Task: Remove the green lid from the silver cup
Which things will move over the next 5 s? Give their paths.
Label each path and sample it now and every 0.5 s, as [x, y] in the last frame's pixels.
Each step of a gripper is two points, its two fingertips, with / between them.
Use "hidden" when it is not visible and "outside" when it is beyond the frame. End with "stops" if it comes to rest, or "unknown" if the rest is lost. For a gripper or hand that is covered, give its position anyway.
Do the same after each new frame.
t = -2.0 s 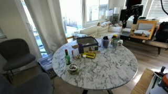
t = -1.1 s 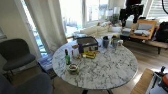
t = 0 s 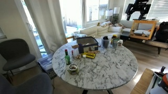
gripper: [138, 20]/[128, 21] [137, 23]/[129, 22] [138, 27]/[131, 25] [138, 27]/[131, 25] [129, 26]/[123, 24] [127, 29]/[120, 27] [127, 30]/[120, 29] [129, 33]/[123, 33] [127, 33]/[121, 33] [123, 36]/[117, 35] [122, 36]/[117, 35]

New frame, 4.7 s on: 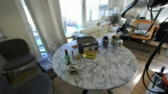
gripper: [122, 36]/[117, 35] [122, 36]/[117, 35] [122, 36]/[117, 35] [122, 36]/[117, 35] [122, 36]/[117, 35] [122, 37]/[117, 35] [121, 37]/[116, 36] [120, 38]/[116, 37] [120, 39]/[116, 38] [119, 39]/[117, 39] [118, 39]/[118, 39]

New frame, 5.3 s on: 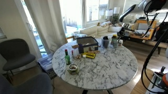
gripper: [118, 39]/[118, 39] [120, 39]/[118, 39] [121, 37]/[117, 36] [119, 37]/[116, 37] [117, 39]/[117, 39] [117, 41]/[117, 41] [117, 39]/[117, 39] [118, 36]/[117, 36] [117, 39]/[117, 39] [117, 41]/[117, 41] [117, 41]/[117, 41]

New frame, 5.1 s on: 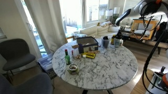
gripper: [117, 41]/[117, 41] [117, 40]/[117, 40] [117, 37]/[117, 37] [117, 38]/[117, 38] [118, 39]/[118, 39] [118, 40]/[117, 40] [118, 41]/[118, 41] [118, 41]/[118, 41] [117, 40]/[117, 40] [117, 40]/[117, 40] [117, 37]/[117, 37]

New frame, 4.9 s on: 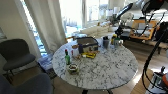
green lid: [117, 40] [117, 40] [117, 40] [117, 40] [117, 40] [117, 40] [117, 40] [117, 40] [117, 39] [117, 35] [118, 36]
gripper: [117, 38]/[117, 38] [122, 36]/[121, 36] [125, 34]/[122, 35] [124, 34]/[122, 34] [123, 35]/[121, 35] [119, 36]/[119, 37] [119, 37]/[118, 37] [118, 39]/[118, 39] [118, 38]/[118, 38] [118, 34]/[118, 34] [119, 36]/[119, 36]

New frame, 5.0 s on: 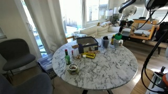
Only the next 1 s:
green lid: [118, 36] [117, 41] [116, 47]
gripper: [119, 36]/[119, 36] [118, 40]/[118, 40] [118, 41]/[118, 41]

